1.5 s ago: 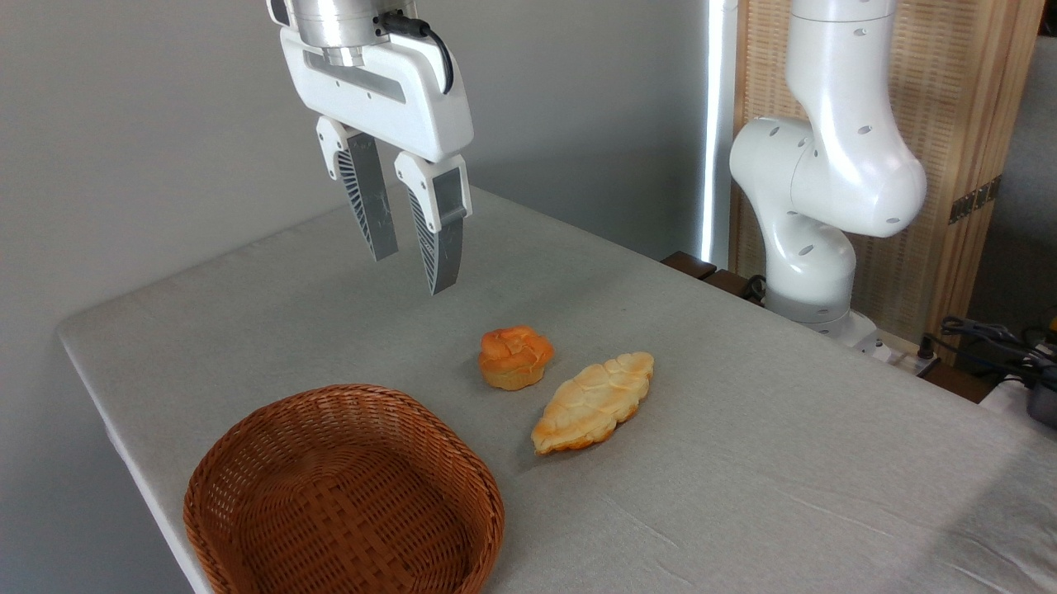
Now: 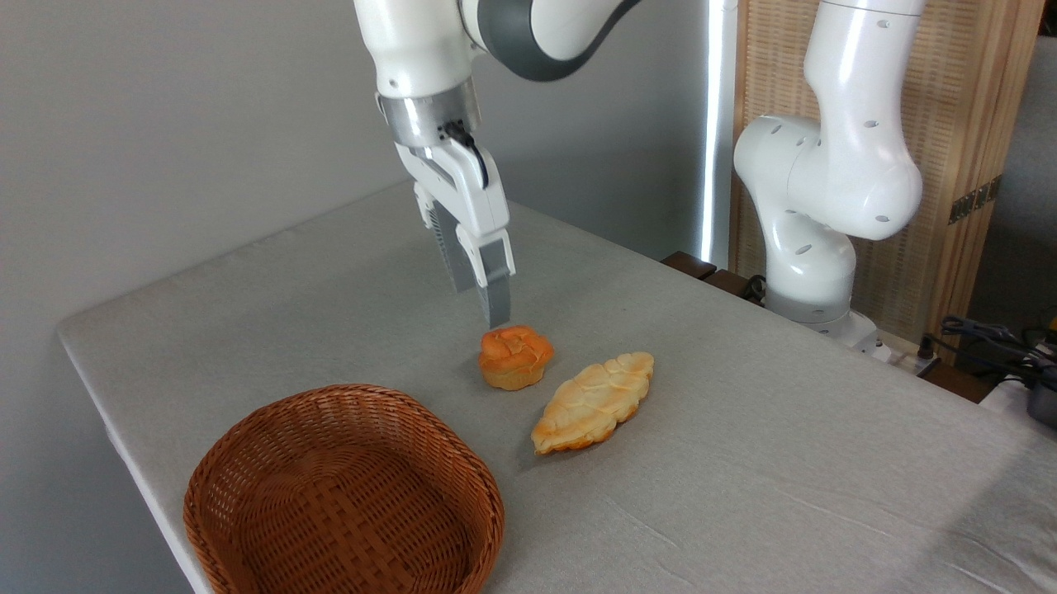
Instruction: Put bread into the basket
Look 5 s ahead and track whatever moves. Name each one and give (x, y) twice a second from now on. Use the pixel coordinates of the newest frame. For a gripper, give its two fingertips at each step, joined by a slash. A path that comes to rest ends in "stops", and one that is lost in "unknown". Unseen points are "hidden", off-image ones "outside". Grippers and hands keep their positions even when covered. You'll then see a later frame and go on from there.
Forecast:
round orange bread bun: (515, 356) (515, 354) (514, 352) (488, 337) (446, 314) (384, 377) (323, 439) (320, 507) stops
robot gripper: (466, 289)/(499, 325) (480, 314)/(505, 344) (495, 340)/(511, 362) (472, 335)/(488, 352) (424, 310)/(444, 323) (364, 372)/(382, 387) (304, 433)/(320, 451) (289, 429)/(317, 480) (248, 348)/(276, 403) (370, 299)/(415, 330) (373, 296)/(426, 323)

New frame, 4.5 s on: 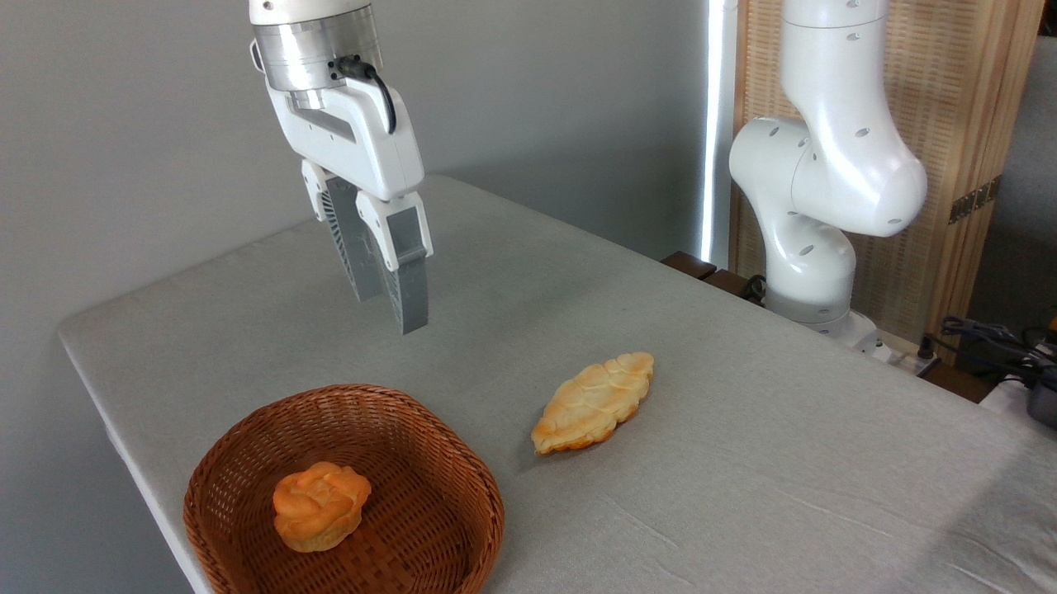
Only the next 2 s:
robot gripper: (370, 299)/(415, 330) (373, 296)/(426, 323) (377, 286)/(437, 315) (377, 284)/(438, 314) (378, 273)/(434, 310)

